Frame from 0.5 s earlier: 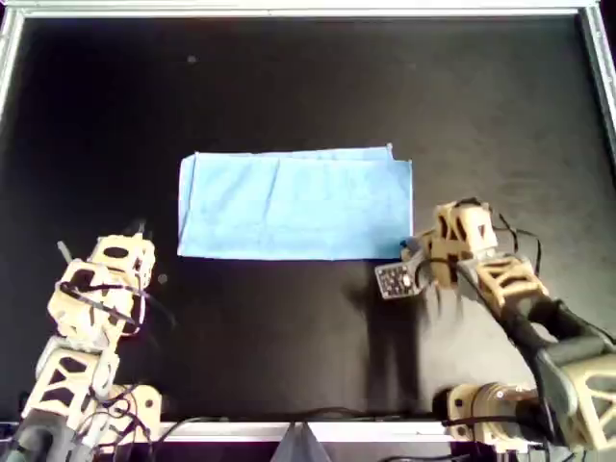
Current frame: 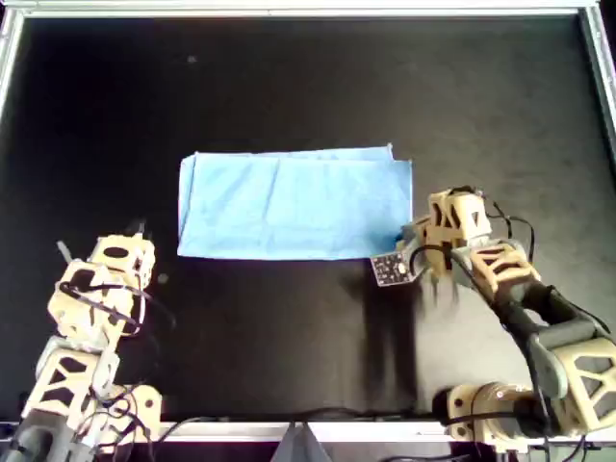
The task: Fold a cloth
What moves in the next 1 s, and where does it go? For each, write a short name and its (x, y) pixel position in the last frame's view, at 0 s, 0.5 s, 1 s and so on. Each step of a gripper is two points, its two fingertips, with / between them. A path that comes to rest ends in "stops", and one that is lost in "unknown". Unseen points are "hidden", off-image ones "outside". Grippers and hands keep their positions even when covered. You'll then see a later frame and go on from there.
light blue cloth: (295, 205) (291, 204) (269, 198)
right gripper: (395, 241)/(400, 229) (383, 227)/(384, 222) (320, 202)/(321, 197)

